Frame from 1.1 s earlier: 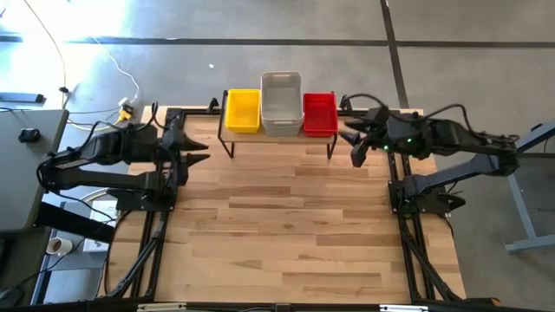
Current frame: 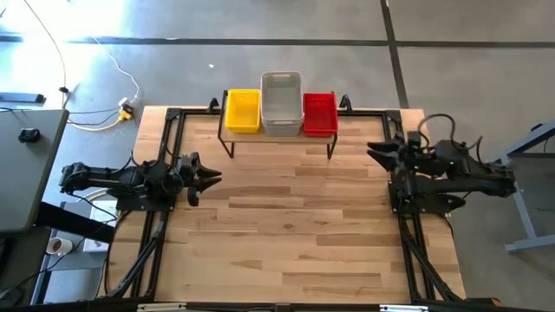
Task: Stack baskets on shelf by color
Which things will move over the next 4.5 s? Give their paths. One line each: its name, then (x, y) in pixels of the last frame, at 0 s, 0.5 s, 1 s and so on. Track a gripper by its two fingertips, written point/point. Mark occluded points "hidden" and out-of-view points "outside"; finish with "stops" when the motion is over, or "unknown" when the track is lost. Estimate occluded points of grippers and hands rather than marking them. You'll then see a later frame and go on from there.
robot's right gripper: (365, 150)/(365, 145) (363, 165)/(363, 157) (349, 177)/(348, 170) stops

